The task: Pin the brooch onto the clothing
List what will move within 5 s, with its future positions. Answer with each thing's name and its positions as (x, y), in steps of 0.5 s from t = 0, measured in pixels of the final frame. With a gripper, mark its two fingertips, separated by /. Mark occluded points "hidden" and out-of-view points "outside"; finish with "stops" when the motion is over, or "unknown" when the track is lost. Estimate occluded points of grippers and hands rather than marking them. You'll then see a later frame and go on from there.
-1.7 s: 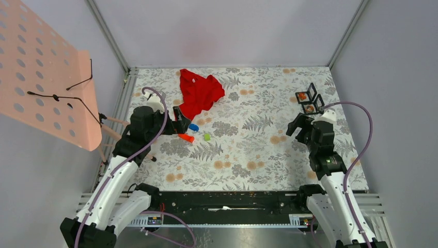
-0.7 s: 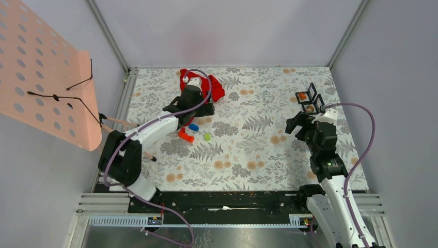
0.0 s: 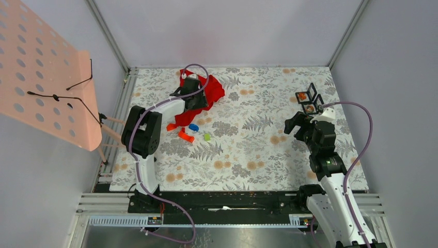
red T-shirt: (200, 95) (200, 95) (203, 94) (213, 93) (222, 114) (221, 115) (224, 104) (230, 88) (244, 117) (247, 131) (246, 131)
robot's left gripper: (200, 106)/(207, 104) (200, 108)/(205, 107) (205, 97)/(205, 97) (218, 51)/(218, 51) (227, 74)/(227, 74) (225, 73)/(225, 73) (221, 72)/(221, 72) (208, 38)/(208, 38) (220, 96)/(227, 100) (210, 134)/(218, 133) (209, 135)/(216, 133)
robot's right gripper: (286, 121)/(304, 126) (286, 121)/(303, 126) (283, 121)/(301, 126) (269, 124)/(284, 127) (243, 118)/(254, 116) (239, 117)/(248, 113) (243, 101)/(243, 101) (287, 38)/(287, 38) (306, 91)/(306, 91) (305, 111)/(305, 111) (305, 110)/(305, 110)

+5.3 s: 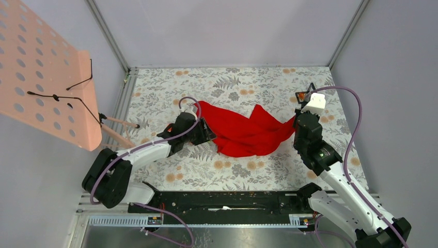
red T-shirt: (246, 131) (246, 131) (246, 131) (246, 108) (245, 110) (244, 119) (245, 88) (239, 108) (237, 118) (238, 124) (239, 125)
robot's left gripper: (209, 138)/(215, 136) (212, 140)/(217, 139) (215, 140)/(215, 139) (209, 88)/(209, 88) (175, 42)/(175, 42) (206, 39)/(206, 39) outside (195, 99)/(195, 99) (187, 134)/(187, 134) (182, 154)/(197, 153) (186, 129)/(202, 125)
robot's right gripper: (305, 110)/(305, 110) (305, 110)/(305, 110) (305, 110)/(305, 110) (317, 80)/(317, 80) (374, 59)/(374, 59) (312, 48)/(312, 48) (326, 22)/(326, 22) (297, 113)/(297, 113) (296, 138)/(296, 138) (296, 147)/(306, 154) (283, 125)/(302, 133)

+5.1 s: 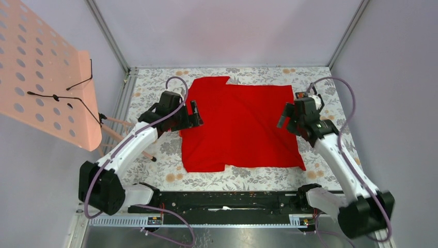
robot's left gripper: (186, 126)/(202, 123) (181, 123)/(194, 119) (177, 119)/(188, 114) (183, 119)/(185, 118) (179, 116)/(179, 116) (175, 116)/(179, 114) (171, 105)/(187, 100) (184, 117)/(200, 116) (173, 117)/(191, 118) stops
robot's right gripper: (280, 124)/(299, 130) (284, 127)/(300, 134) (287, 122)/(299, 128) (286, 123)/(297, 129) (287, 124)/(298, 128) (289, 119)/(300, 124) (295, 111)/(307, 116) (306, 110)/(316, 112) (308, 106)/(317, 106) stops

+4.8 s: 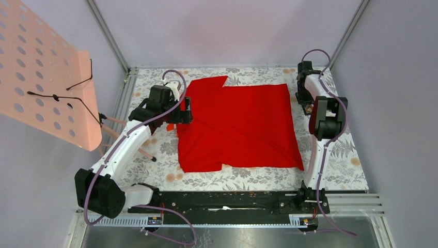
robot's right gripper: (307, 106)/(315, 105) (305, 108)/(314, 107) (306, 108)/(313, 106) (308, 108)/(312, 107) (311, 110)/(312, 110) (311, 111)/(311, 111) (305, 112)/(305, 112) (302, 111)/(303, 111) (303, 109)/(311, 108) (301, 111)/(312, 111) (297, 115)/(310, 116)

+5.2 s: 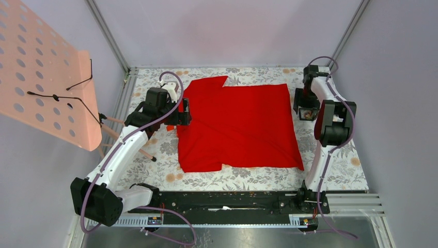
black hinged display case: (310, 112) (310, 112) (309, 112) (309, 112) (305, 111) (266, 123) (248, 134) stops
round gold brooch: (308, 114) (308, 114) (308, 114) (307, 114) (303, 113) (264, 124) (245, 134) (244, 136) stops
robot's left gripper: (173, 117)/(190, 118) (172, 117)/(190, 118) (172, 117)/(190, 118) (177, 118)/(195, 119) (199, 122)/(216, 124) (229, 118)/(241, 127) (238, 126)/(247, 135) (239, 128)/(247, 137) (242, 131)/(248, 136) (244, 131)/(247, 133) (247, 132)/(248, 133)
robot's right gripper: (298, 113)/(311, 115) (305, 104)/(320, 106) (313, 109)/(323, 110) (316, 109)/(318, 110) (313, 109)/(315, 109) (272, 116)/(274, 116) (253, 127)/(255, 126) stops

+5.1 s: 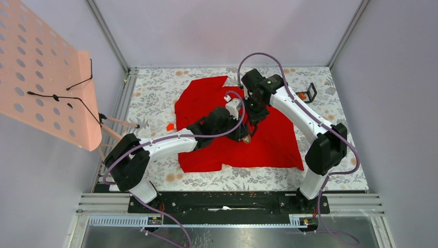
black hinged display case: (247, 131) (249, 127) (273, 113) (304, 113) (320, 114) stops
round gold brooch: (246, 139) (243, 139) (225, 125) (208, 120) (203, 120) (205, 120) (210, 125) (213, 126) (215, 127) (218, 126) (218, 120)
robot's left gripper: (247, 132)/(248, 133) (245, 133)/(245, 133) (227, 116)/(227, 116) (205, 114)/(205, 114) (203, 114)/(203, 114) (204, 114)/(204, 114) (210, 119)/(211, 119) (215, 122)/(216, 122) (218, 120)/(218, 120) stops
robot's right gripper: (252, 125)/(254, 124) (253, 122)/(255, 121) (277, 108)/(280, 108) (315, 110)/(317, 111) (327, 112)/(329, 112) (321, 111)/(336, 113) (292, 87)/(308, 89) (230, 121)/(235, 120) (223, 124)/(224, 123) (222, 126)/(223, 125) (220, 123)/(220, 123)

